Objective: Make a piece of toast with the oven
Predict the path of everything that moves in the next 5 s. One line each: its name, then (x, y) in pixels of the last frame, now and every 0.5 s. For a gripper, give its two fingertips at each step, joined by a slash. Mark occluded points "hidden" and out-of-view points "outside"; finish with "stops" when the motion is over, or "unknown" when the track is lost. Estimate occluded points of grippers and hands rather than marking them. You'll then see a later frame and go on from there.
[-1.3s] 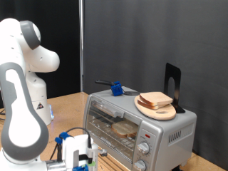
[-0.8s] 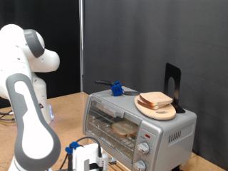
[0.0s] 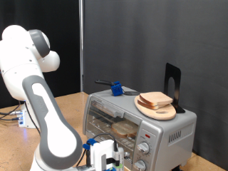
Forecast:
gripper: outside/(128, 158) outside/(134, 157) outside/(136, 155) outside/(137, 158) outside/(137, 165) (136, 169)/(136, 169) outside/(136, 168) outside/(137, 162) outside/(136, 156) outside/(139, 155) outside/(141, 158)

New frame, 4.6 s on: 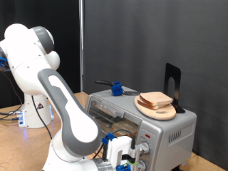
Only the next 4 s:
gripper: outside/(140, 156) outside/(141, 158) (138, 170)/(139, 165) (139, 169)/(139, 166) (139, 168)/(138, 165) (139, 168)/(138, 165) (139, 168)/(138, 165) (139, 167)/(138, 164) outside/(127, 152)

